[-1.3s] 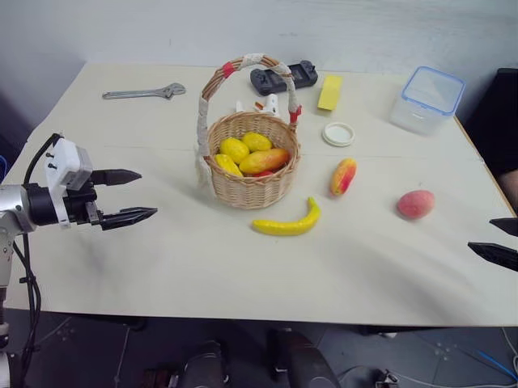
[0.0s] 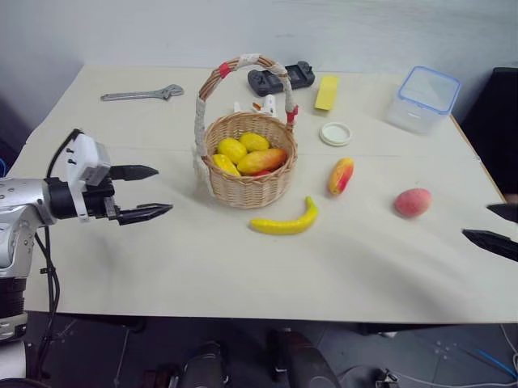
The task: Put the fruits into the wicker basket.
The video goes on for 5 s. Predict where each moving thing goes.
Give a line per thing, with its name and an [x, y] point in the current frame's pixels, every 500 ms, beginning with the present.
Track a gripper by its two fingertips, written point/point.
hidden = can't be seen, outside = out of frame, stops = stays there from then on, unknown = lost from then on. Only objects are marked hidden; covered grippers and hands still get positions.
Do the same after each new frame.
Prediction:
yellow banana: [288, 221] [285, 221] [284, 222] [284, 209] [253, 161] [248, 149] [252, 157] [244, 159] [242, 159] [238, 159] [248, 158]
red and yellow mango: [341, 176] [337, 174] [335, 173] [333, 173] [333, 172] [337, 173] [336, 173] [328, 168] [312, 156] [238, 139] [225, 151]
pink peach: [413, 202] hidden [406, 197] hidden hidden hidden [408, 198] [400, 194] [399, 195] [398, 194] [410, 200]
left gripper: [159, 172]/[173, 206] [208, 194]/[207, 239] [213, 195]/[213, 242] [193, 175]/[202, 221] [192, 167]/[204, 211] [208, 160]/[219, 206] [232, 157]/[239, 205] [242, 158]/[248, 205] [233, 153]/[241, 200] [206, 143]/[221, 188] [217, 145]/[230, 189]
right gripper: [461, 231]/[486, 207] [322, 234]/[324, 198] [288, 236]/[288, 217] [289, 230]/[295, 210] [258, 179]/[263, 161] [274, 155]/[288, 128] [310, 155]/[338, 133] [319, 167]/[348, 163] [306, 167]/[326, 158] [236, 156]/[254, 138] [296, 153]/[321, 133]

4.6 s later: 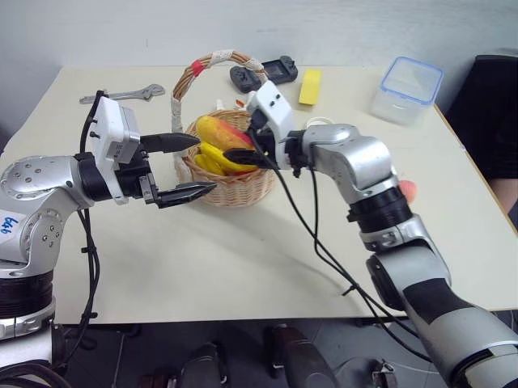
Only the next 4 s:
yellow banana: [237, 159] [251, 158] [245, 159] [239, 159] [237, 159] [240, 157] [238, 156] [230, 155] [231, 155]
red and yellow mango: [223, 136] [225, 155] [218, 161] [213, 160] [211, 160] [214, 159] [211, 157] [200, 157] [202, 158]
pink peach: [398, 194] [412, 201] [405, 198] [382, 188] [292, 152] [235, 134] [238, 135] [230, 132] [231, 132]
left gripper: [201, 141]/[217, 185] [221, 146]/[234, 190] [257, 152]/[263, 200] [257, 152]/[264, 199] [211, 145]/[226, 186] [187, 138]/[208, 175] [196, 133]/[217, 174] [207, 125]/[228, 167] [201, 127]/[223, 167]
right gripper: [223, 154]/[240, 134] [314, 152]/[341, 133] [398, 194]/[430, 188] [366, 183]/[390, 181] [271, 158]/[299, 144] [216, 140]/[245, 122] [239, 115]/[268, 96] [251, 106]/[278, 96] [247, 109]/[262, 105]

